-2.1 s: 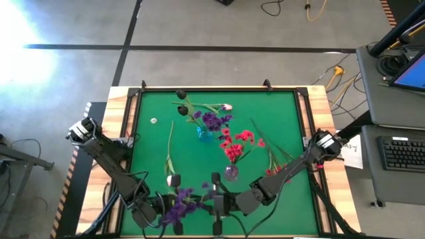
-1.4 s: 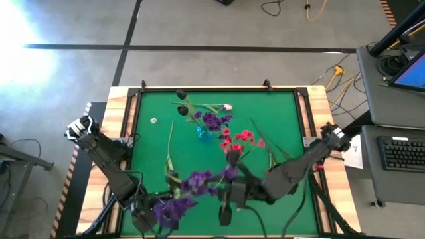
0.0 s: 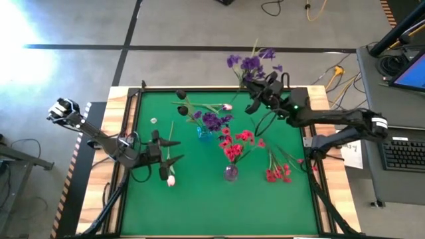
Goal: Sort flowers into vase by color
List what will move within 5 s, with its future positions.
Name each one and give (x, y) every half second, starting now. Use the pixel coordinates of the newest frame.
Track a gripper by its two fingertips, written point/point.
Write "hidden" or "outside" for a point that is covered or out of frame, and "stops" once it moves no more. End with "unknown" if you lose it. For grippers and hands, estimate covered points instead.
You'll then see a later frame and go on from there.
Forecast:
purple iris bunch: (250, 67) (237, 73) (224, 79) (214, 83) (210, 84) (208, 86) (205, 92) (200, 101) stops
robot's right gripper: (243, 78)/(243, 78) (229, 83)/(229, 82) (213, 91)/(213, 91) (208, 94)/(208, 94) (207, 97)/(207, 96) (206, 98)/(206, 98) (205, 106)/(206, 100) (210, 109)/(212, 99) (220, 109)/(223, 98) (236, 107)/(241, 99) (243, 116)/(249, 110)

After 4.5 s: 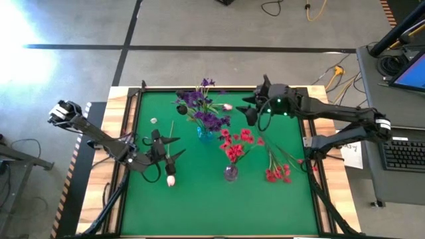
red flower bunch: (280, 162) (280, 162) (280, 162) (280, 162) (280, 161) (281, 161) (279, 157) (273, 137) (270, 108) (277, 87) (290, 77)
robot's left gripper: (181, 139)/(186, 149) (184, 141)/(187, 151) (184, 139)/(188, 149) (185, 139)/(188, 148) (177, 135)/(181, 145) (176, 135)/(180, 145) (176, 135)/(180, 144) (177, 131)/(180, 142) (177, 120)/(180, 132) (175, 111)/(178, 125) (173, 121)/(175, 134)
robot's right gripper: (236, 107)/(242, 100) (244, 116)/(250, 110) (245, 117)/(251, 111) (251, 121)/(259, 117) (259, 137)/(267, 134) (263, 142)/(268, 139) (265, 139)/(265, 139) (263, 114)/(263, 114) (257, 94)/(257, 94) (247, 86)/(247, 86) (258, 75)/(258, 75)

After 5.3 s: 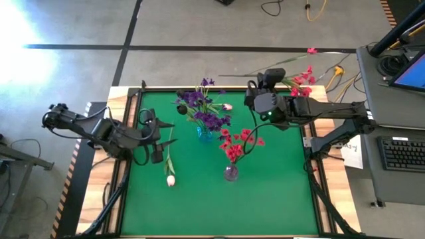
red flower bunch: (290, 77) (288, 78) (274, 81) (256, 76) (243, 76) (221, 83) (219, 85) (216, 88) (214, 90) (213, 92) (228, 97)
robot's left gripper: (175, 127)/(177, 139) (176, 128)/(178, 140) (179, 128)/(182, 140) (190, 132)/(193, 144) (192, 134)/(194, 146) (193, 132)/(196, 145) (202, 132)/(205, 145) (207, 138)/(209, 146) (209, 141)/(209, 141) (208, 139)/(208, 140) (197, 139)/(197, 139)
robot's right gripper: (258, 75)/(258, 75) (258, 75)/(258, 75) (246, 80)/(246, 80) (228, 96)/(228, 96) (219, 104)/(219, 104) (210, 120)/(210, 120) (206, 121)/(206, 121) (204, 124)/(204, 124) (204, 124)/(204, 124) (203, 125)/(202, 126) (205, 122)/(204, 122)

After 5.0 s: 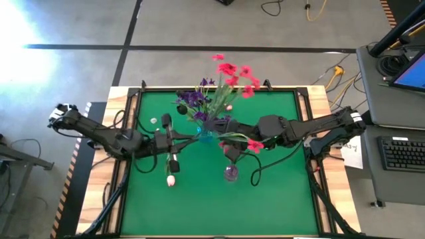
red flower bunch: (228, 97) (232, 104) (235, 111) (239, 117) (236, 123) (230, 127) (227, 128) (227, 128) (229, 128) (225, 124) (212, 114)
robot's left gripper: (197, 139)/(197, 139) (190, 145)/(190, 145) (192, 149)/(192, 149) (189, 144)/(190, 151) (173, 135)/(173, 148) (191, 146)/(190, 160) (196, 149)/(194, 163) (199, 151)/(199, 158) (199, 154)/(199, 154) (193, 140)/(193, 140) (184, 130)/(184, 130)
robot's right gripper: (205, 122)/(204, 122) (208, 117)/(208, 117) (208, 118)/(207, 118) (207, 120)/(207, 120) (207, 132)/(207, 132) (196, 141)/(196, 141) (195, 140)/(195, 140) (195, 140)/(195, 140) (196, 140)/(195, 141) (197, 138)/(195, 141) (198, 129)/(198, 132)

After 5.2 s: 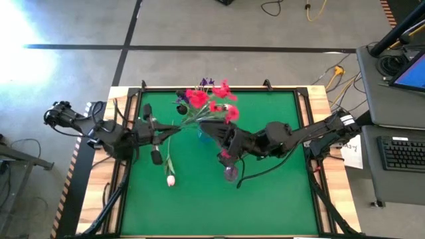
red flower bunch: (205, 108) (182, 104) (166, 101) (152, 98) (164, 109) (184, 118) (203, 120) (218, 120) (224, 122) (236, 135) (247, 149)
robot's left gripper: (180, 128)/(180, 128) (171, 131)/(171, 131) (165, 132)/(165, 132) (164, 131)/(164, 131) (174, 141)/(174, 141) (187, 148)/(187, 148) (203, 147)/(203, 147) (214, 147)/(214, 147) (212, 140)/(213, 142) (200, 135)/(203, 151) (187, 132)/(189, 149)
robot's right gripper: (201, 123)/(202, 125) (226, 91)/(231, 89) (250, 80)/(256, 76) (212, 133)/(214, 126) (211, 144)/(211, 138) (209, 144)/(211, 130) (207, 146)/(209, 128) (207, 142)/(208, 129) (207, 133)/(207, 133) (221, 130)/(221, 129) (245, 168)/(245, 167)

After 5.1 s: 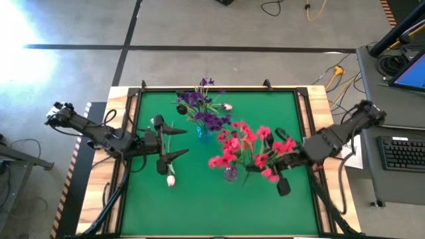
red flower bunch: (249, 151) (252, 141) (247, 143) (244, 146) (241, 148) (240, 150) (238, 152) (227, 159) (216, 167) stops
robot's left gripper: (187, 133)/(189, 150) (192, 137)/(193, 154) (192, 139)/(194, 155) (192, 139)/(193, 155) (189, 138)/(192, 153) (185, 138)/(188, 153) (185, 141)/(188, 155) (185, 141)/(188, 155) (184, 142)/(187, 155) (175, 143)/(179, 155) (161, 153)/(169, 161)
robot's right gripper: (245, 168)/(245, 167) (247, 155)/(247, 155) (241, 155)/(241, 155) (241, 153)/(242, 153) (236, 160)/(236, 159) (234, 162)/(234, 162) (234, 162)/(234, 162) (234, 166)/(235, 161) (234, 169)/(236, 159) (237, 170)/(240, 157) (246, 178)/(247, 166)

